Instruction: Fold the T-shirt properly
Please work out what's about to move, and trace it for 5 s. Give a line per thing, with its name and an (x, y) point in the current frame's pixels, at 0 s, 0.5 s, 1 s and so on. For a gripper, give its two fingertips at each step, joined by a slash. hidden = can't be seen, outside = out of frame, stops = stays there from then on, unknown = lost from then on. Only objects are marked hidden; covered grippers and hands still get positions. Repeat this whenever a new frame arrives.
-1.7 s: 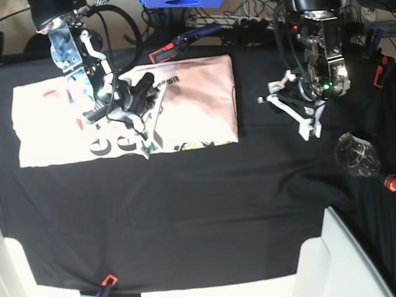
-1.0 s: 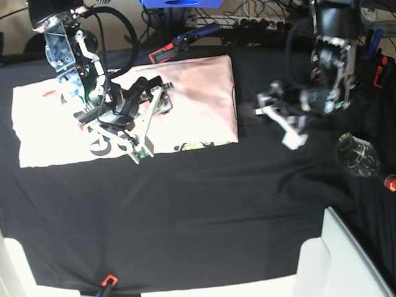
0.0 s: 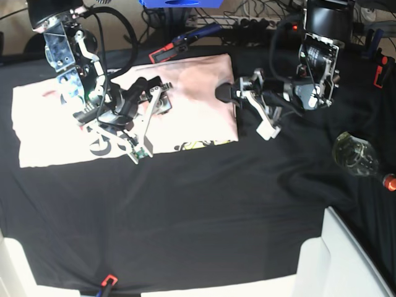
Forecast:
pink printed T-shirt: (127, 111) (128, 111) (152, 115) (187, 117) (204, 116) (204, 116) (204, 116) (204, 116) (189, 117) (166, 123) (174, 122)
robot's left gripper: (229, 88)/(216, 88) (218, 89)/(216, 89) (249, 102)/(247, 102) (286, 101)/(284, 102) (307, 103)/(300, 104) (332, 120)/(320, 123) (357, 125)/(342, 126) (357, 118)/(343, 119) (359, 89)/(344, 88) (327, 95)/(312, 93) (350, 85)/(336, 84)
robot's right gripper: (163, 107)/(133, 121) (163, 104)/(134, 118) (163, 103)/(134, 117) (125, 129)/(94, 135) (85, 120)/(61, 130) (93, 111)/(66, 117) (113, 119)/(87, 123) (123, 117)/(112, 118) (105, 121)/(103, 122) (74, 138)/(72, 139) (100, 145)/(97, 146)

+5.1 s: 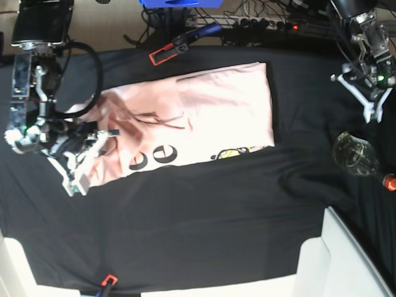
pink printed T-shirt: (177, 121) (203, 117) (210, 114) stops
robot's left gripper: (362, 78)/(348, 77) (373, 71)/(359, 71) (375, 68)/(360, 68) (374, 64)/(360, 63) (373, 65)/(359, 64) (373, 65)/(358, 64) (372, 68)/(358, 67) (370, 67)/(356, 66) (371, 67)/(356, 66) (371, 66)/(356, 66) (367, 73)/(353, 73)
robot's right gripper: (106, 146)/(103, 147) (167, 125)/(163, 125) (199, 108)/(195, 109) (225, 98)/(222, 99) (226, 100)/(223, 101) (226, 112)/(222, 113) (231, 108)/(228, 110) (249, 115)/(235, 120) (241, 134)/(230, 135) (233, 127)/(229, 129) (225, 109)/(222, 110)

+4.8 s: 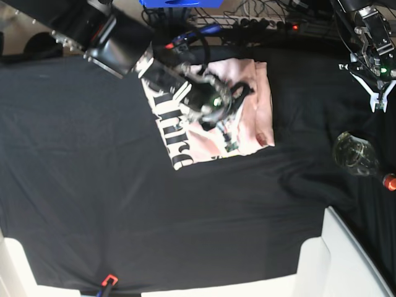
pink printed T-shirt: (210, 113) (210, 112) (210, 111) (210, 111) (213, 111) (215, 115) (217, 118) (217, 118) (217, 116) (220, 113) (223, 112)
robot's left gripper: (371, 67)/(356, 66) (329, 98)/(320, 96) (270, 134)/(260, 129) (263, 112)/(255, 108) (272, 111)/(264, 107) (272, 113)/(264, 109) (271, 114)/(263, 110) (271, 113)/(263, 110) (271, 114)/(263, 110) (285, 105)/(277, 101) (290, 124)/(281, 119)
robot's right gripper: (223, 113)/(219, 115) (230, 114)/(226, 115) (187, 148)/(183, 148) (168, 142)/(163, 143) (194, 152)/(189, 152) (173, 159)/(168, 160) (160, 174)/(156, 175) (175, 137)/(171, 138) (158, 137)/(154, 138) (179, 122)/(174, 123) (178, 140)/(174, 141)

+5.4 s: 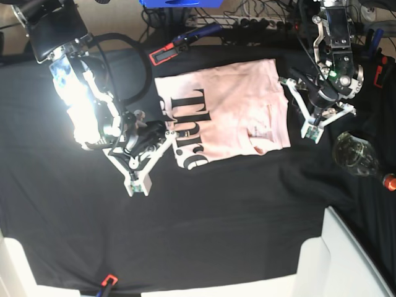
pink printed T-shirt: (223, 113) (223, 113) (223, 114) (222, 115) (218, 120) (213, 130) (209, 150) (201, 152) (192, 166) (172, 166) (173, 166)
robot's left gripper: (310, 107)/(299, 102) (319, 96)/(288, 91) (283, 90)/(260, 87) (273, 94)/(250, 89) (249, 105)/(228, 101) (255, 126)/(252, 125) (237, 162)/(234, 160) (226, 167)/(225, 164) (213, 189)/(212, 186) (183, 190)/(182, 186) (194, 192)/(192, 188)
robot's right gripper: (160, 146)/(155, 146) (157, 139)/(144, 140) (157, 135)/(144, 136) (157, 135)/(144, 136) (157, 135)/(144, 136) (156, 135)/(143, 136) (149, 142)/(136, 142) (144, 150)/(131, 150) (142, 148)/(129, 148) (118, 150)/(106, 147) (118, 150)/(106, 147)

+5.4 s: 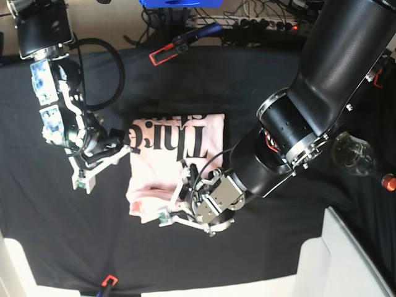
robot's left gripper: (194, 192)/(192, 188) (206, 225)/(199, 208) (199, 226)/(187, 211) (203, 191)/(203, 191) (199, 159)/(199, 159) (199, 132)/(199, 132) (198, 160)/(198, 160) (206, 129)/(206, 129) (212, 158)/(211, 158) (249, 95)/(248, 95) (246, 50)/(246, 50)
robot's right gripper: (118, 150)/(106, 146) (118, 150)/(106, 146) (118, 149)/(106, 146) (136, 147)/(133, 147) (149, 142)/(146, 143) (140, 128)/(138, 129) (137, 139)/(135, 140) (145, 130)/(143, 131) (135, 138)/(133, 139) (107, 103)/(104, 104) (93, 76)/(91, 77)

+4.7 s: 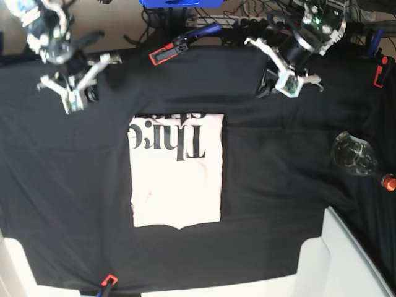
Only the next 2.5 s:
robot's left gripper: (257, 87)/(257, 86) (246, 33)/(246, 33) outside outside outside outside
robot's right gripper: (99, 96)/(96, 97) (84, 60)/(82, 61) (93, 24)/(91, 24) (87, 5)/(86, 5) outside outside

